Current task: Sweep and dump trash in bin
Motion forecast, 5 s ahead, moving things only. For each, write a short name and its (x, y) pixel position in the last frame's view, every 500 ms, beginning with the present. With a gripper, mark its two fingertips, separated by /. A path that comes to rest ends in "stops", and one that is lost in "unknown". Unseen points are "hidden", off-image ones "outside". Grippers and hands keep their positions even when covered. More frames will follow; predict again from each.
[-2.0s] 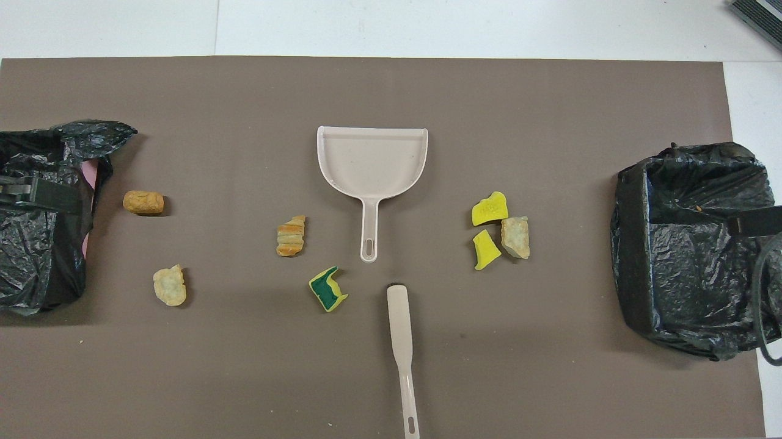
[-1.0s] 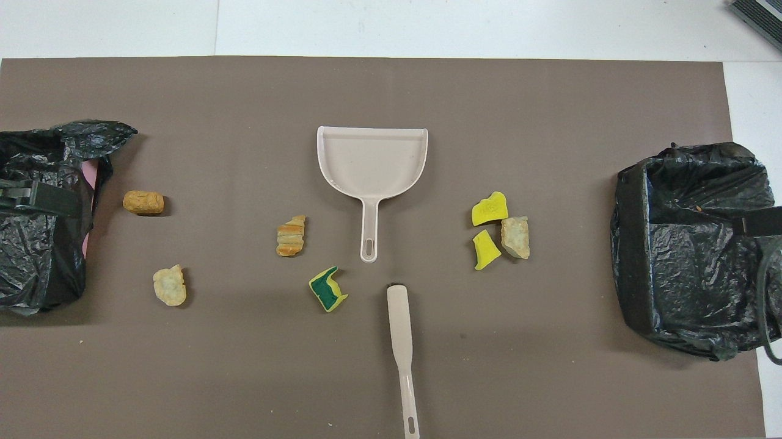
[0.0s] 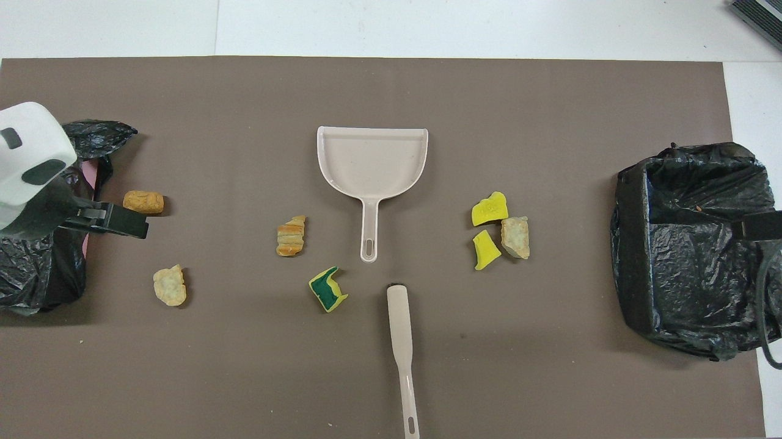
beige hand brush: (403, 357) (403, 357) (403, 357) (403, 357) (403, 357) (403, 357) (399, 358) (361, 352) (302, 330) (215, 290) (139, 253)
robot's left gripper: (141, 229)/(78, 221) (222, 255)/(163, 244) (307, 290)/(250, 279) (384, 335)/(330, 328) (424, 370)/(376, 364) (429, 380)/(383, 377) (404, 380)/(391, 379) (370, 368)/(357, 369) (311, 356)/(298, 358) (226, 312)/(213, 317) (154, 267)/(140, 273)
robot's right gripper: outside/(747, 227) outside/(745, 230) outside/(740, 237) outside/(733, 242) outside/(731, 242) outside/(725, 242) outside/(718, 243) outside/(715, 245) (719, 237)/(646, 243) (632, 212)/(567, 218) (472, 216)/(419, 214)

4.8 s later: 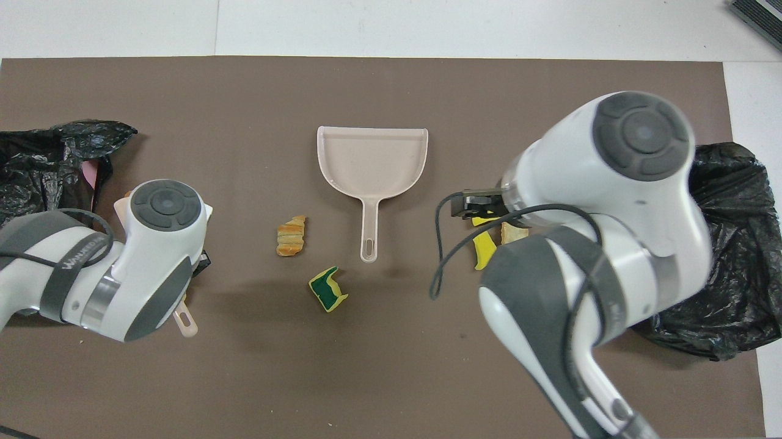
beige dustpan: (371, 173) (371, 173) (371, 173) (370, 172) (377, 159) (395, 176) (418, 252) (413, 283) (399, 283) (389, 283) (389, 283)
beige hand brush: (153, 262) (117, 238) (110, 229) (151, 231) (205, 246) (203, 262) (134, 276) (101, 312) (132, 314) (169, 311) (224, 298)
golden-brown nugget: (144, 202) (144, 202) (155, 205) (200, 213) (256, 229) (284, 243) stops
pale flat pastry piece: hidden (170, 285) (170, 285) (170, 285) hidden hidden (170, 285) (170, 285) (179, 286) (196, 286) (222, 284)
striped croissant piece: (291, 235) (291, 235) (291, 235) (291, 235) (300, 244) (309, 252) stops
robot's left gripper: (172, 283)/(159, 289) (125, 251)/(110, 255) (108, 248)/(93, 246) (135, 252)/(124, 246) (212, 263)/(202, 256) (212, 279)/(202, 272) (134, 297)/(120, 295) (103, 335)/(88, 336) (140, 339)/(126, 340) (170, 332)/(157, 333) (237, 310)/(225, 312)
robot's right gripper: (524, 210)/(467, 210) (414, 230)/(366, 226) (393, 233)/(348, 234) (383, 236)/(364, 236) (395, 219)/(380, 223) (467, 220)/(453, 230) (507, 268)/(503, 284) (498, 283)/(496, 300) (471, 287)/(469, 303) stops

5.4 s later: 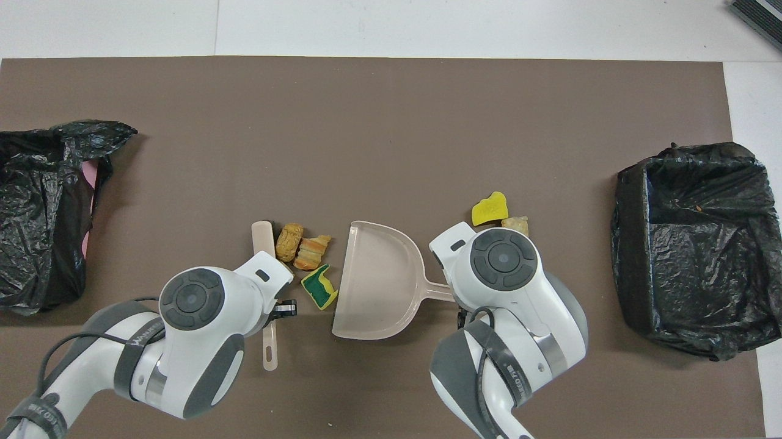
beige dustpan: (389, 283) (390, 282) (393, 280) (414, 265) (497, 230) (660, 236) (731, 258) (754, 276) (761, 275) (759, 263) (692, 246)
beige hand brush: (266, 293) (321, 313) (354, 320) (333, 299) (310, 293) (341, 329) (362, 348) (370, 352) stops
golden-brown nugget: (290, 241) (340, 243) (375, 245) (391, 233) (476, 195) (636, 198) (688, 221) (683, 244) (663, 255) stops
pale flat pastry piece: hidden (346, 290) (385, 298) (400, 284) (482, 251) (642, 259) (705, 282) (708, 296) (682, 292) stops
striped croissant piece: (312, 252) (366, 258) (405, 263) (425, 250) (511, 218) (671, 224) (729, 242) (726, 256) (694, 261) (694, 260) hidden
green and yellow sponge piece: (319, 288) (366, 297) (402, 305) (418, 294) (503, 265) (665, 272) (734, 291) (750, 308) (733, 314) (712, 307) (715, 306)
robot's left gripper: (277, 311)/(265, 312) (331, 333)/(319, 332) (366, 344)/(353, 343) (337, 311)/(324, 312) (319, 309)/(306, 311) (350, 349)/(337, 351) (374, 372)/(359, 374) (379, 326)/(333, 338) (342, 249)/(296, 260) (257, 194)/(205, 201) (189, 185)/(132, 188)
robot's right gripper: (470, 285)/(468, 301) (470, 285)/(468, 301) (470, 285)/(468, 301) (487, 274)/(483, 290) (591, 246)/(586, 263) outside/(780, 277) outside outside outside outside outside

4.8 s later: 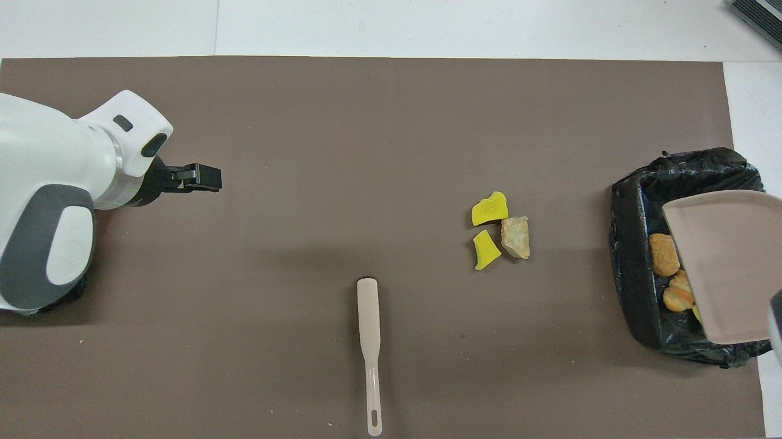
beige dustpan: (740, 263) (611, 216) (475, 189) (394, 171) (361, 156) (354, 160) stops
robot's left gripper: (213, 183)/(157, 188) (141, 190)/(82, 190) (114, 197)/(52, 197) (101, 205)/(35, 205) (101, 212)/(36, 211) (110, 215)/(46, 213) (163, 215)/(104, 208) (241, 212)/(188, 203) (315, 210)/(266, 205) (355, 208)/(308, 207) (375, 218)/(330, 217)
robot's right gripper: outside (741, 232)/(734, 254) (524, 247)/(508, 257) (413, 240)/(396, 241) (371, 219)/(355, 219) (367, 221)/(347, 220) (383, 254)/(334, 256) (410, 365)/(357, 375) (402, 392)/(355, 403) (396, 390)/(358, 399) (384, 390)/(371, 393)

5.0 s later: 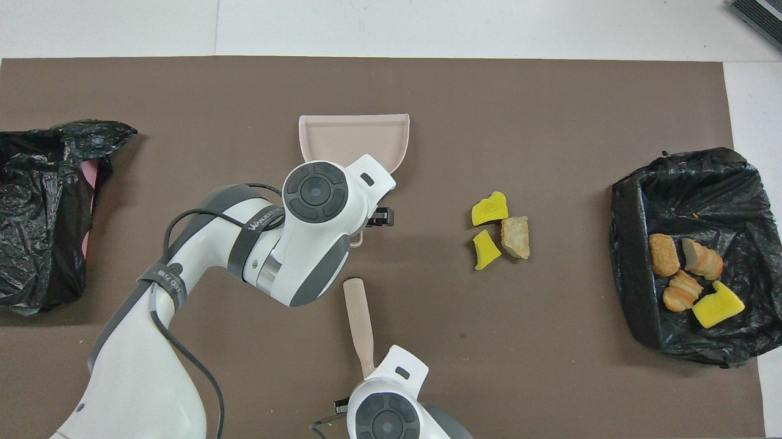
beige dustpan: (354, 160) (354, 160) (353, 156) (337, 146) (316, 140) (322, 164) (339, 203) (354, 233) (374, 253) (374, 249) (375, 243)
beige hand brush: (365, 352) (429, 327) (523, 282) (562, 259) (528, 268) (532, 272) (537, 280) (490, 292) (426, 296) (490, 247) (496, 242)
notched yellow sponge piece: (490, 209) (490, 209) (490, 209) (490, 209) (474, 211) (461, 212) (461, 212) (458, 213) (452, 215) stops
small yellow and green sponge piece: (485, 250) (485, 250) (485, 250) (485, 250) (465, 252) (448, 254) (448, 254) (428, 262) (375, 282) (372, 278) (375, 273)
beige bread chunk: (516, 237) (516, 237) (516, 237) (516, 237) (492, 242) (473, 246) (473, 246) (451, 253) (395, 271) (392, 261) (393, 254)
robot's left gripper: (376, 218)/(331, 217) (375, 216)/(336, 215) (359, 212)/(345, 212) (328, 203)/(313, 199) (281, 196)/(266, 188) (265, 198)/(257, 184) (263, 207)/(264, 191) (291, 238)/(291, 223) (306, 258)/(306, 243) stops
robot's right gripper: (384, 390)/(371, 393) (433, 373)/(419, 377) (559, 324)/(544, 326) (596, 298)/(581, 301) (545, 306)/(531, 310) (543, 306)/(528, 308) (575, 323)/(561, 326) (521, 327)/(508, 331) (444, 336)/(432, 339) (515, 290)/(501, 294) (524, 273)/(511, 278)

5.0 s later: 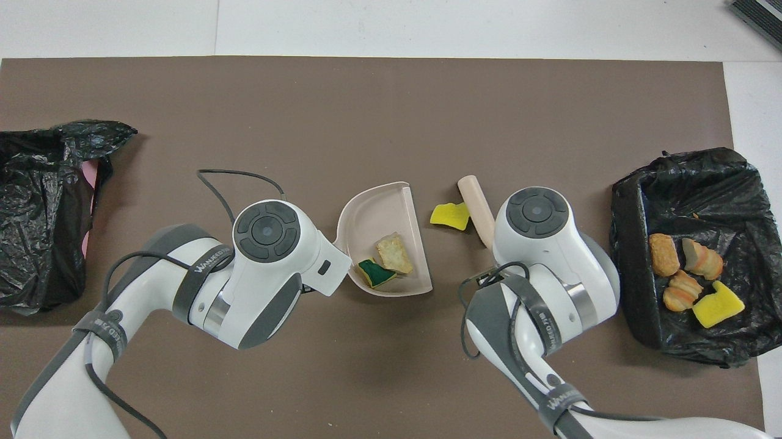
beige dustpan: (375, 243) (375, 243) (361, 223) (328, 188) (256, 166) (179, 168) (85, 189) (16, 216) (0, 222) hidden hidden
beige hand brush: (496, 241) (427, 260) (480, 279) (435, 357) (403, 364) (397, 368) stops
notched yellow sponge piece: (450, 216) (382, 229) (370, 209) (340, 174) (271, 148) (197, 150) (107, 170) (49, 190) hidden hidden hidden
small yellow and green sponge piece: (375, 273) (370, 277) (358, 259) (327, 226) (254, 206) (179, 210) (90, 232) (29, 252) hidden hidden hidden
beige bread chunk: (393, 254) (376, 252) (363, 233) (332, 199) (259, 177) (183, 180) (92, 202) (32, 222) hidden hidden hidden
robot's left gripper: (308, 262)/(305, 248) (308, 263)/(305, 248) (294, 247)/(291, 232) (256, 210)/(253, 195) (174, 186)/(172, 169) (96, 189)/(95, 172) outside outside outside outside outside
robot's right gripper: (517, 277)/(505, 282) (449, 298)/(437, 302) (500, 336)/(484, 337) (451, 422)/(435, 423) (412, 415)/(398, 415) (410, 415)/(397, 415) (411, 416)/(395, 417) (413, 396)/(370, 398) (478, 290)/(428, 283) (584, 218)/(534, 212) (718, 198)/(654, 191)

